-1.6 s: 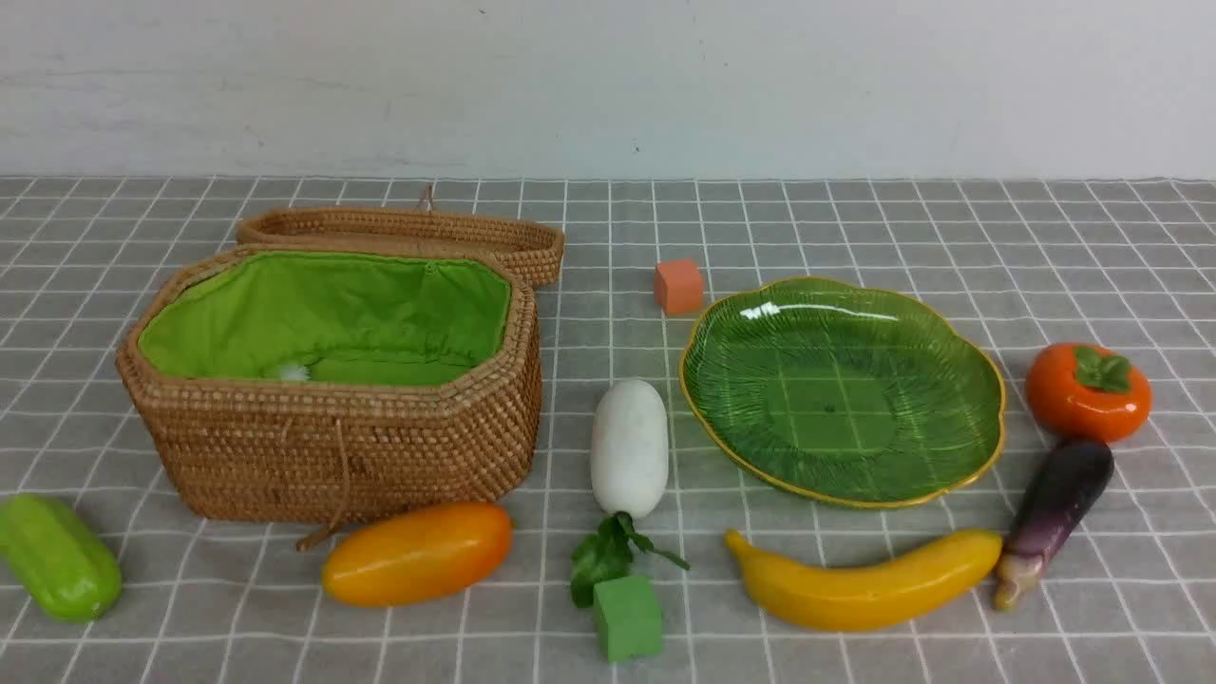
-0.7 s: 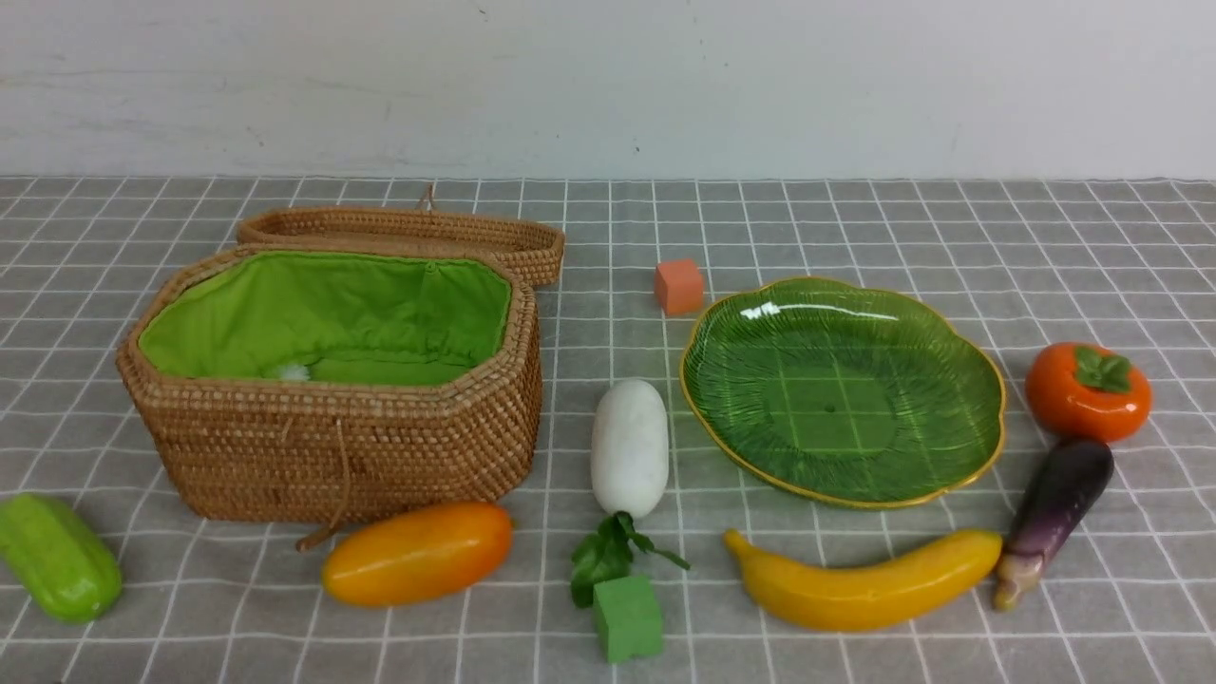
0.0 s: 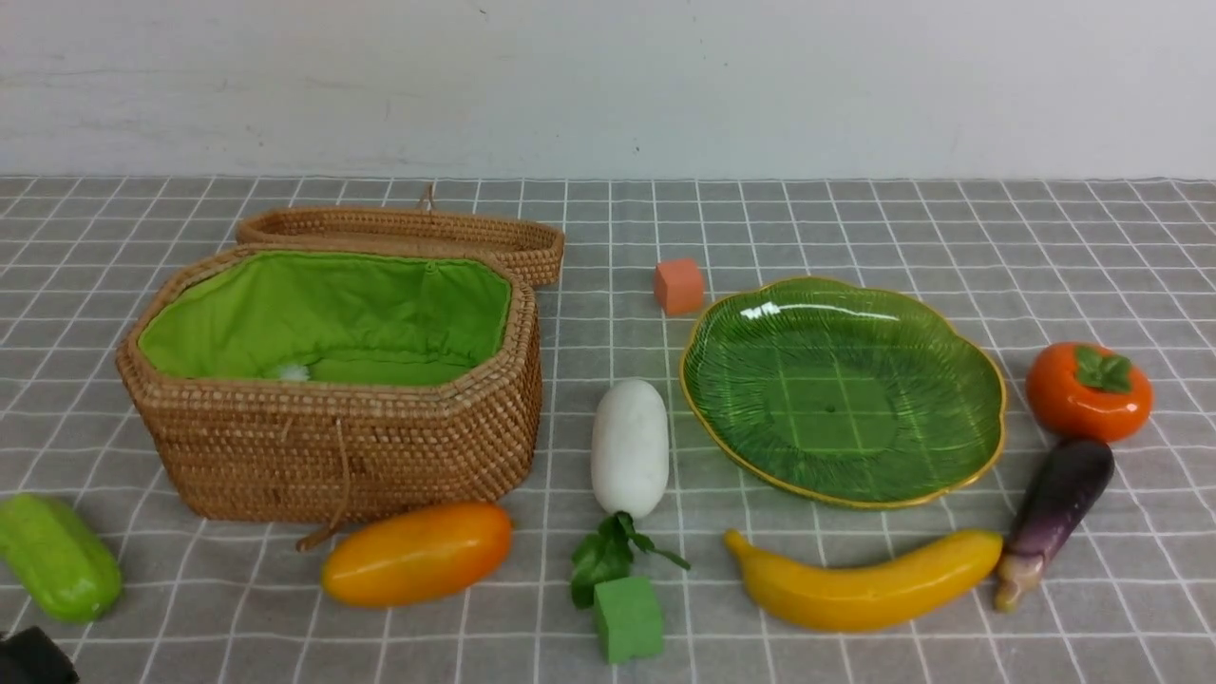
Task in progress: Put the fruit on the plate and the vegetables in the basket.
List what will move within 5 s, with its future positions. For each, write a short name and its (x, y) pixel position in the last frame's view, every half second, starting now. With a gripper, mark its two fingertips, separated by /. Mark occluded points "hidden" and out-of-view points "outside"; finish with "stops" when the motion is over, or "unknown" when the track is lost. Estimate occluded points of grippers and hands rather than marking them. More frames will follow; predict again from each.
green cucumber: (57, 557) (57, 557) (57, 557) (56, 559) (55, 564) hidden (318, 245) (372, 350) hidden (386, 369) (386, 369)
robot's left gripper: (38, 658)/(38, 658) (82, 640)/(82, 640) (3, 590)/(3, 590) outside/(59, 503) (21, 584)/(87, 541) outside/(23, 327) (323, 220)/(364, 270) (309, 236)/(375, 290) (428, 589)/(432, 596) (392, 528)/(455, 618) (412, 507)/(470, 587)

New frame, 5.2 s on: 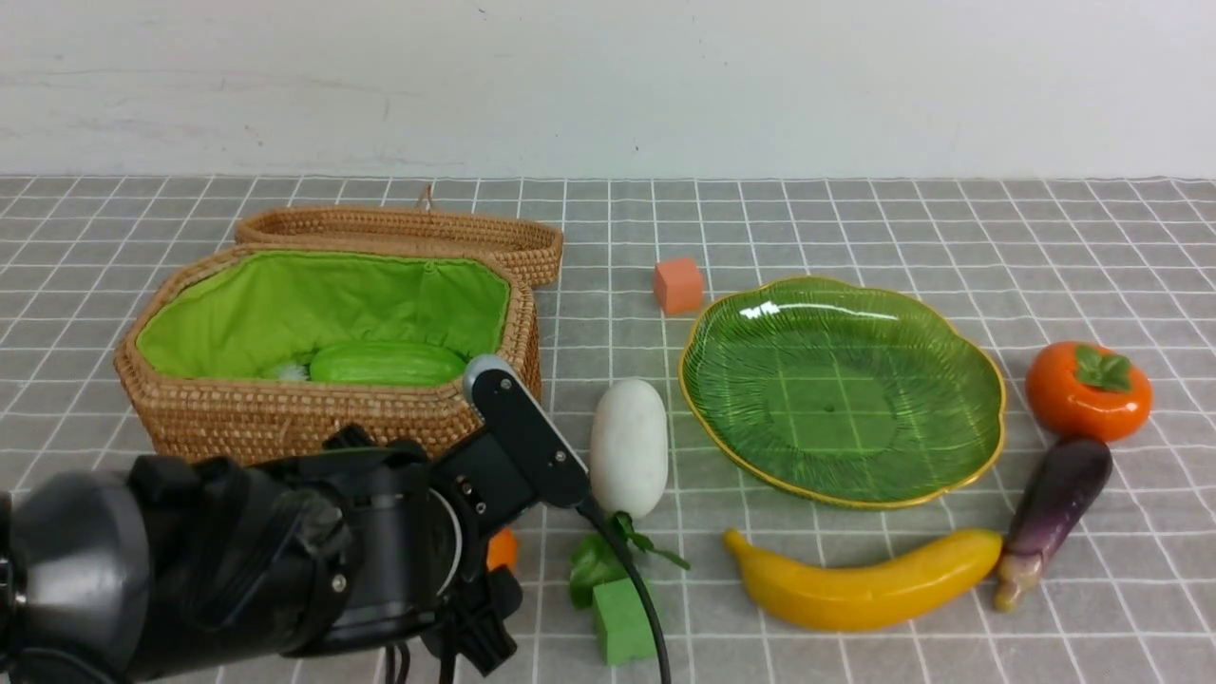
orange mango: (424, 568) (420, 579) (420, 579) (429, 547) (743, 464) (860, 435) (856, 422) (850, 407) (849, 397) (850, 403) (851, 410)
white radish with leaves: (627, 475) (627, 475) (627, 475) (627, 475) (627, 475) (627, 475) (627, 475) (627, 475) (626, 473) (486, 347) (348, 220)
robot's left gripper: (418, 505)/(475, 586) (420, 526)/(471, 610) (424, 550)/(462, 627) (402, 505)/(461, 580) (747, 410)/(808, 488) (853, 420)/(912, 470) (761, 360)/(839, 395) (635, 408)/(703, 449) (605, 450)/(667, 492) (625, 302)/(704, 347) (319, 226)/(358, 300)

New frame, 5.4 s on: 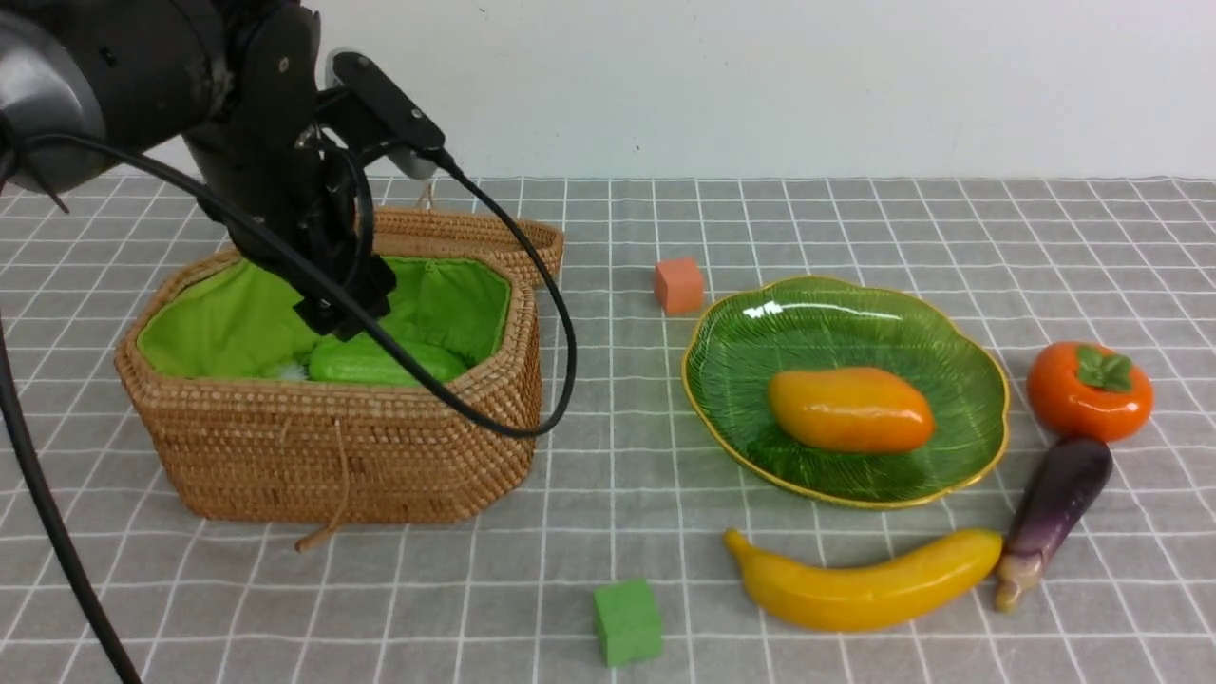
yellow banana: (864, 585) (864, 585) (864, 585) (864, 583) (864, 579) (836, 469) (849, 385) (846, 343) (840, 352) stops
robot's left gripper: (287, 252)/(352, 325) (531, 347)/(531, 347) (316, 546)/(316, 546) (114, 639)/(114, 639) outside outside (133, 619)/(133, 619) (132, 616)/(132, 616) (123, 598)/(123, 598) stops
robot's right gripper: outside outside (959, 572)/(970, 552) (795, 627)/(808, 562) (805, 634)/(809, 578) (745, 497)/(769, 461) (793, 288)/(820, 264) (797, 324)/(858, 283) (1038, 359)/(1088, 359) (1034, 477)/(1105, 500) (1018, 526)/(1075, 540)

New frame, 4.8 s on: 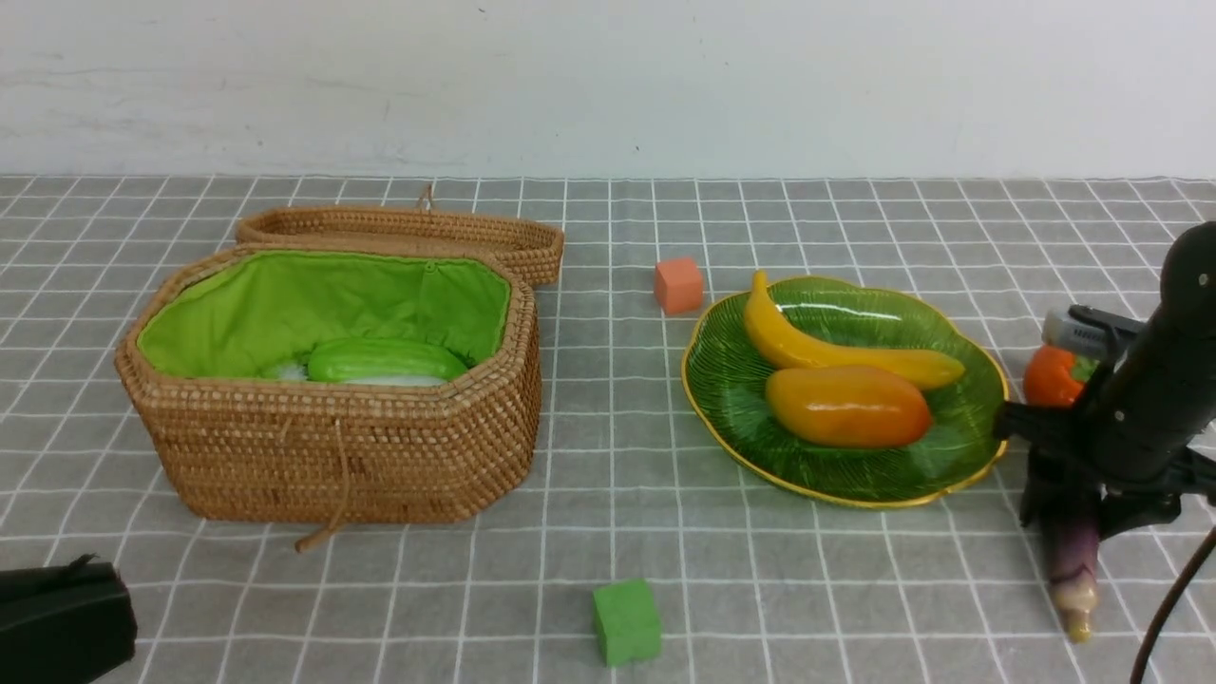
yellow banana: (840, 352) (840, 352) (840, 352) (840, 352) (840, 352) (839, 352) (837, 352) (835, 352) (830, 352) (834, 352) (855, 380)
purple eggplant: (1070, 532) (1049, 452) (457, 240) (275, 363) stops
red-orange persimmon: (1085, 389) (1085, 389) (1085, 389) hidden (1085, 389) (1084, 389) (1078, 385) (1072, 381) (1098, 274) (876, 306) (882, 334)
robot's left gripper: (123, 605)/(124, 607) (111, 606)/(113, 609) outside outside (100, 602)/(103, 607) (101, 614)/(105, 620) (99, 620)/(104, 627) (98, 621)/(104, 630) (98, 624)/(104, 633) (98, 618)/(104, 628) (93, 600)/(101, 612)
robot's right gripper: (1018, 513)/(1085, 535) (996, 442)/(1057, 452) (287, 218)/(326, 169) (379, 282)/(439, 204) (1036, 167)/(1059, 163) (1119, 356)/(1211, 398) (1057, 365)/(1125, 413) (1031, 356)/(1083, 387) (1084, 265)/(1148, 286) (863, 287)/(918, 298) (877, 272)/(947, 281)

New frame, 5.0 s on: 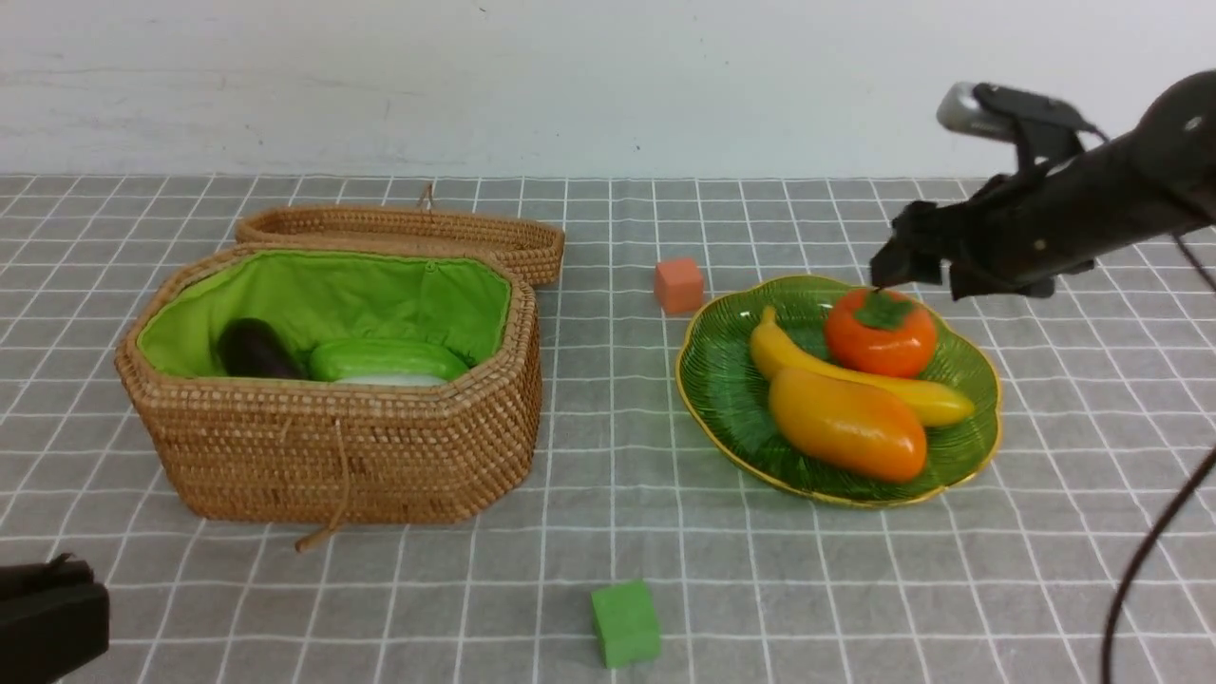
robot's left gripper: (93, 600)/(101, 612) outside outside outside outside outside outside outside stops
robot's right gripper: (877, 272)/(947, 281) (1148, 363)/(1153, 363) outside outside outside outside stops

